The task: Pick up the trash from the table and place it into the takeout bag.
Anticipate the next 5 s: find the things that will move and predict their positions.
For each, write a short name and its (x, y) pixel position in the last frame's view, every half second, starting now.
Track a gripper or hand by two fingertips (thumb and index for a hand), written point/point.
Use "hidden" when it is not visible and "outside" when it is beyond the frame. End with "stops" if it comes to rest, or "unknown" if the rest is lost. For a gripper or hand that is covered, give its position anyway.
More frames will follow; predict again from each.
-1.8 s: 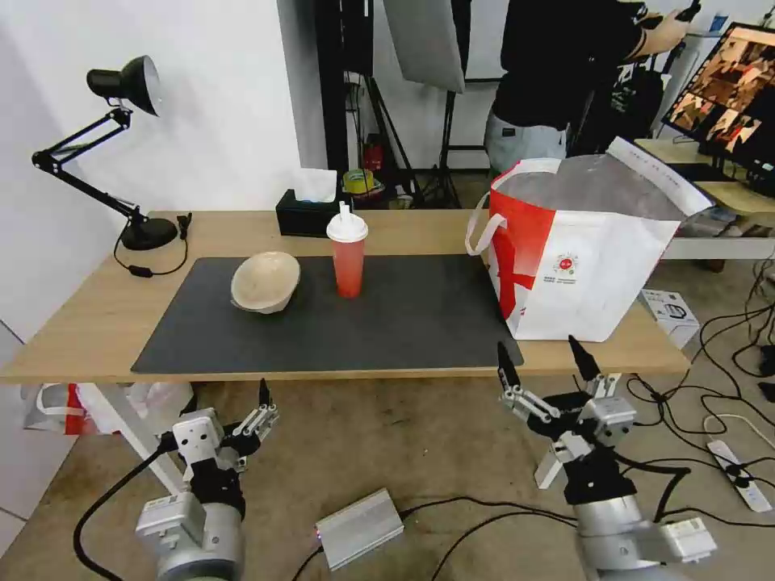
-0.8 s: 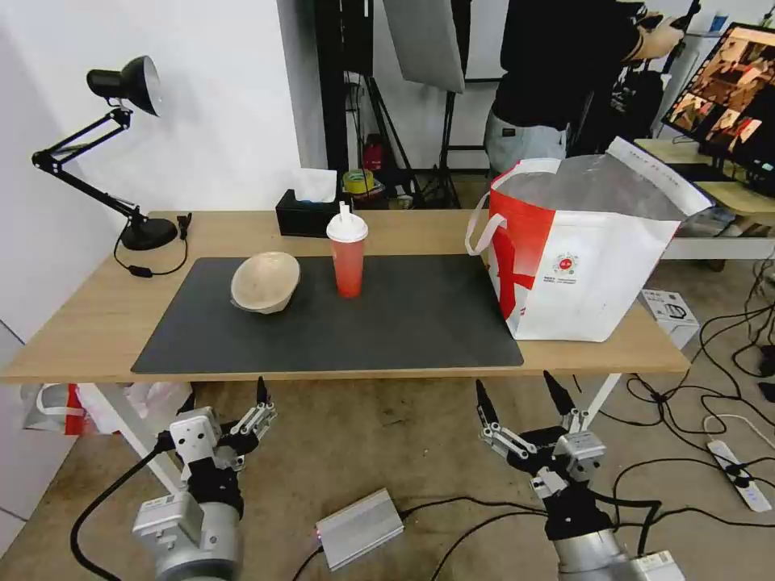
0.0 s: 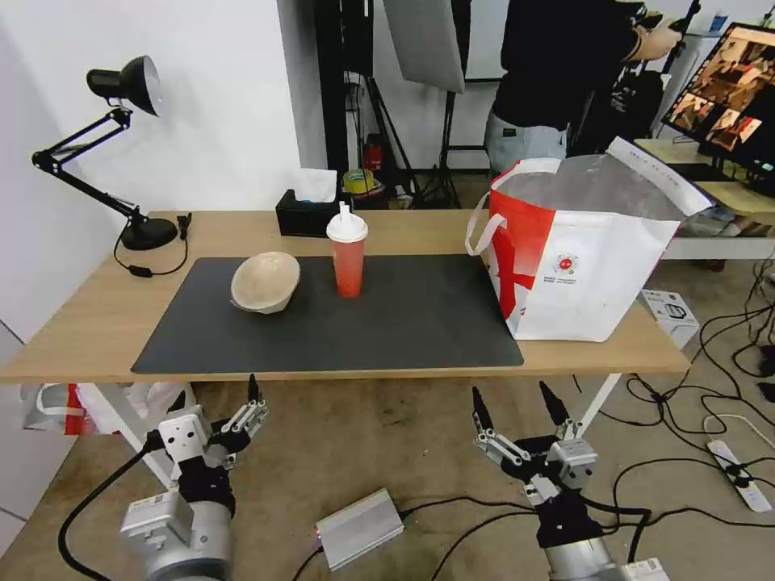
hand on the right: (672, 19)/(682, 36) (672, 18)/(682, 35) (672, 17)/(682, 34) (673, 15)/(684, 31) (675, 12)/(686, 27) (676, 9)/(689, 24) (680, 5)/(695, 17) (686, 1)/(700, 12) (690, 0)/(703, 12) (694, 1)/(707, 12) (697, 1)/(710, 12)
robot's left gripper: (182, 397)/(254, 377) (183, 397)/(255, 378) (186, 398)/(257, 378) (183, 398)/(254, 377) (178, 398)/(250, 377) (167, 396)/(240, 373) (171, 397)/(243, 376) (158, 398)/(231, 376) (172, 396)/(244, 376) stops
robot's right gripper: (541, 385)/(477, 391) (544, 383)/(478, 389) (547, 378)/(480, 384) (543, 372)/(477, 380) (539, 360)/(472, 372) (529, 349)/(465, 365) (503, 325)/(442, 350) (480, 298)/(422, 325) (463, 308)/(410, 329) (443, 297)/(392, 317) (427, 286)/(377, 305)

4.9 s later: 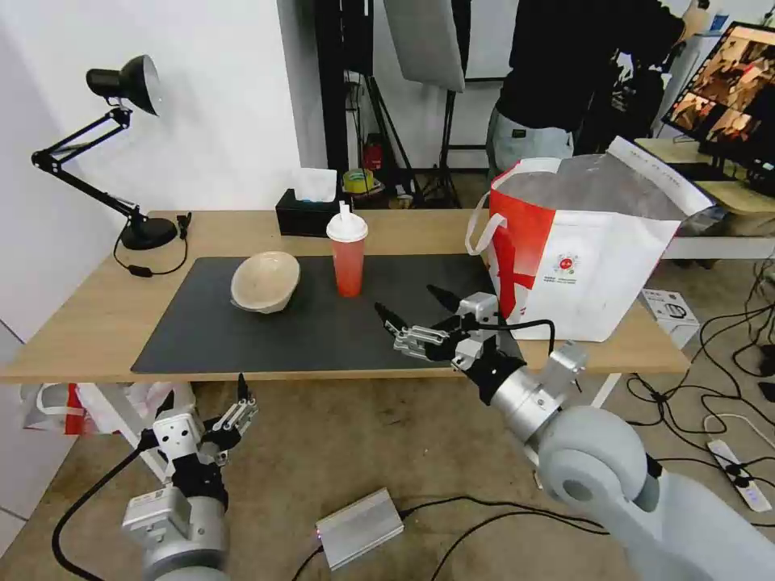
hand on the right: (696, 1)/(710, 12) (699, 2)/(712, 13) (701, 3)/(714, 13) (703, 5)/(716, 14) (705, 6)/(718, 15) (707, 7)/(720, 16) (709, 8)/(721, 18) (710, 9)/(722, 19) stops
robot's right gripper: (429, 287)/(378, 306) (414, 283)/(364, 302) (399, 280)/(350, 297) (396, 267)/(347, 284) (395, 263)/(347, 278) (384, 258)/(336, 271) (381, 258)/(333, 271) (379, 259)/(331, 270) (376, 255)/(329, 267) (378, 250)/(331, 261) (373, 250)/(327, 260)

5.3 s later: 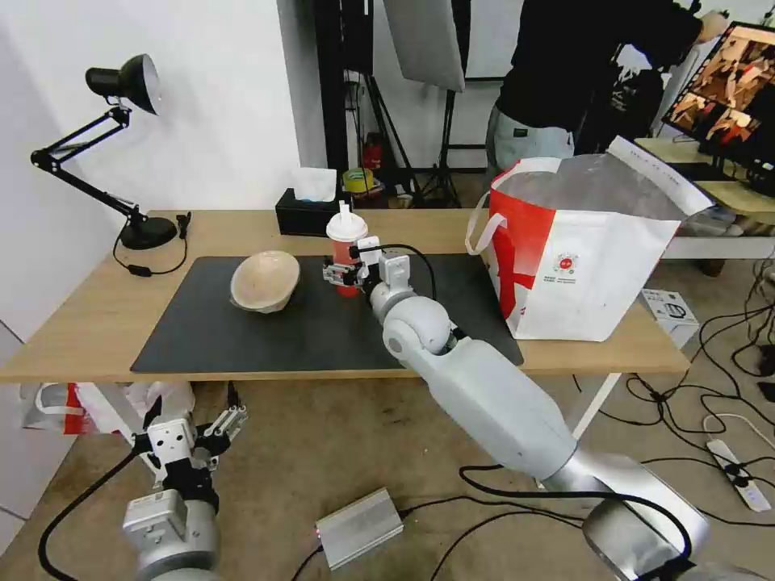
red drink cup with white lid: (348, 253) (348, 253) (348, 253) (348, 253) (348, 253) (348, 253) (348, 253) (348, 253) (348, 253) (341, 253) (340, 237)
robot's right gripper: (371, 248)/(325, 257) (368, 246)/(322, 254) (372, 245)/(327, 252) (371, 243)/(326, 249) (370, 246)/(326, 251) (369, 249)/(326, 253) (369, 252)/(327, 255) (371, 249)/(329, 252) (364, 251)/(325, 254) (349, 255)/(330, 257) (339, 240)/(337, 240)

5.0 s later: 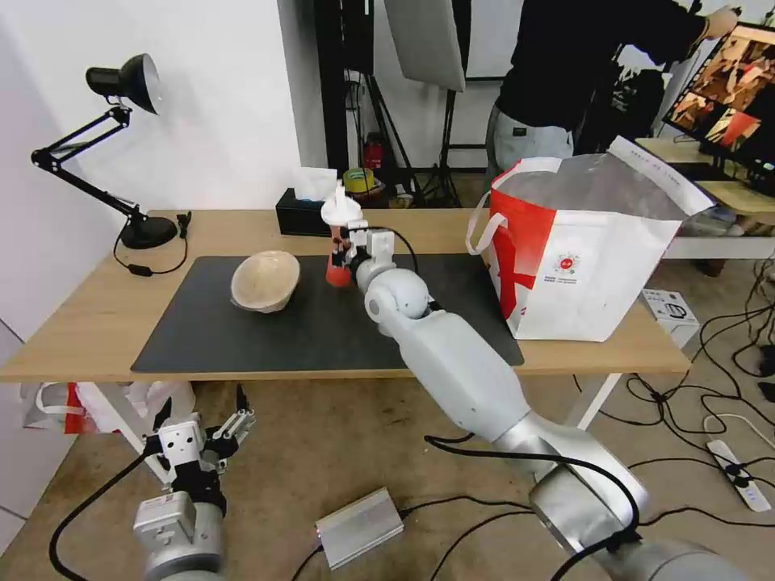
red drink cup with white lid: (340, 237) (361, 214) (384, 197) (406, 181) (437, 160) (469, 137) (507, 113) (545, 98) (582, 98) (595, 126) (600, 161)
hand on the right: (727, 7)/(737, 17) (729, 1)/(741, 9) (730, 0)/(743, 5) (732, 0)/(744, 2) outside outside outside outside outside (759, 0)/(771, 2) (760, 1)/(772, 6)
robot's left gripper: (168, 404)/(241, 387) (147, 405)/(223, 385) (143, 407)/(220, 387) (142, 407)/(220, 386) (142, 406)/(220, 385) (143, 406)/(221, 385) (145, 405)/(222, 384) (146, 404)/(223, 384) (144, 403)/(222, 383) (147, 403)/(224, 383) (152, 403)/(229, 384)
robot's right gripper: (339, 240)/(337, 240) (359, 215)/(356, 216) (372, 208)/(369, 208) (397, 188)/(394, 189) (422, 173)/(419, 174) (457, 144)/(455, 145) (497, 122)/(495, 122) (538, 105)/(535, 106) (572, 106)/(569, 106) (585, 135)/(582, 135) (590, 173)/(587, 173)

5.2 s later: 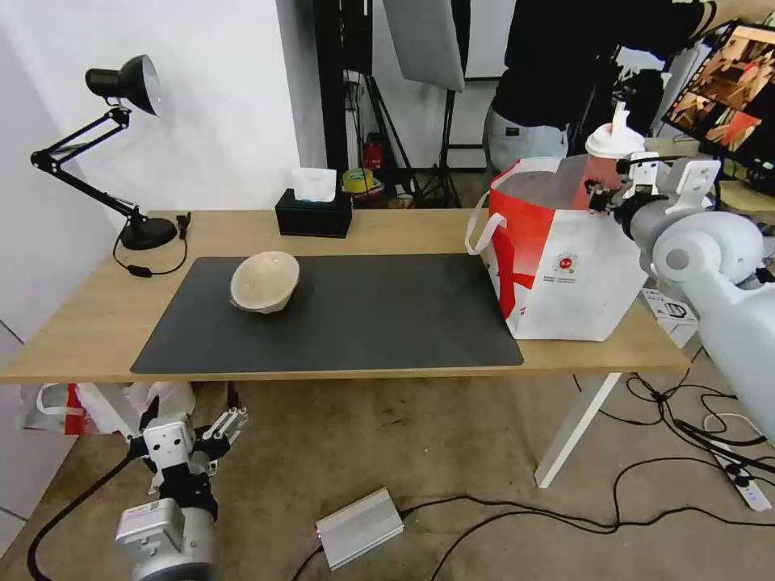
red drink cup with white lid: (601, 177) (597, 185) (582, 198) (574, 218) hidden hidden hidden hidden hidden hidden hidden
hand on the right: (760, 1)/(773, 8) (760, 2)/(773, 9) (760, 1)/(772, 8) (759, 0)/(771, 6) (757, 0)/(769, 4) (754, 0)/(766, 3) (748, 0)/(760, 2) (737, 0)/(749, 1) (723, 0)/(736, 2) (710, 0)/(725, 5) (700, 0)/(716, 10)
robot's right gripper: (592, 183)/(589, 183) (591, 188)/(588, 188) (597, 187)/(567, 187) (621, 183)/(564, 185) (626, 176)/(567, 181) (629, 171)/(569, 177) (626, 146)/(565, 149) (625, 144)/(563, 144) (616, 165)/(550, 164) (591, 218)/(529, 216) (582, 253)/(519, 250)

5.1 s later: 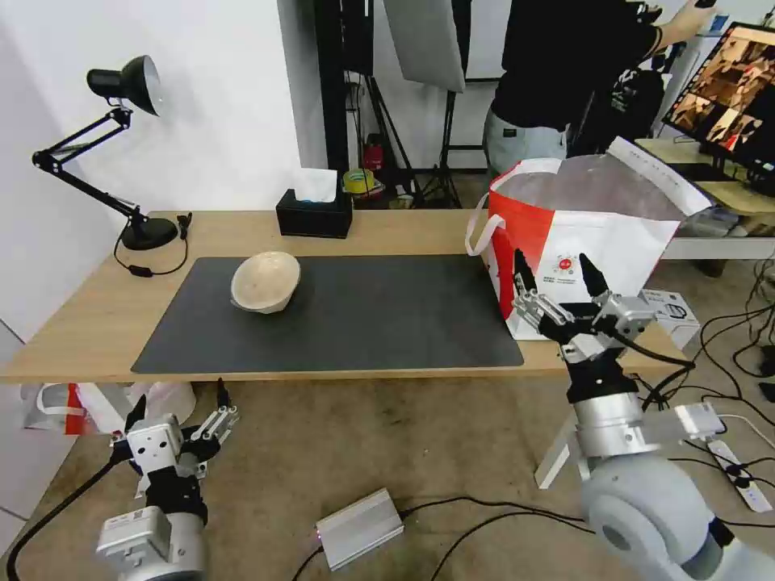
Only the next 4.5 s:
hand on the right: (697, 0)/(714, 11) (693, 3)/(709, 16) (689, 6)/(703, 20) (685, 8)/(699, 24) (683, 13)/(696, 31) (682, 17)/(694, 37) stops
robot's right gripper: (582, 257)/(519, 254) (582, 286)/(517, 282) (579, 315)/(511, 314) (581, 327)/(513, 328) (583, 344)/(514, 345) (571, 363)/(502, 367) (569, 368)/(501, 373) (567, 372)/(500, 377) (565, 379)/(499, 381) (567, 381)/(500, 383)

